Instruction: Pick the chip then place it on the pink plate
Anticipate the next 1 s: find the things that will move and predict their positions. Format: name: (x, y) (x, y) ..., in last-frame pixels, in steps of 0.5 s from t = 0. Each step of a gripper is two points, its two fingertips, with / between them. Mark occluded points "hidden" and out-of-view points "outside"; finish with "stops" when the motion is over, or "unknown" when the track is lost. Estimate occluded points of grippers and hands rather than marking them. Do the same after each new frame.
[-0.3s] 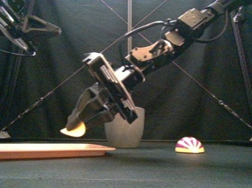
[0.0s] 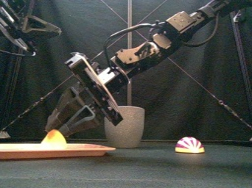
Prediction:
yellow potato chip: (54, 141) (38, 147) (39, 146)
right gripper: (46, 131)/(57, 136) (56, 109)/(70, 123) (119, 80)/(123, 94)

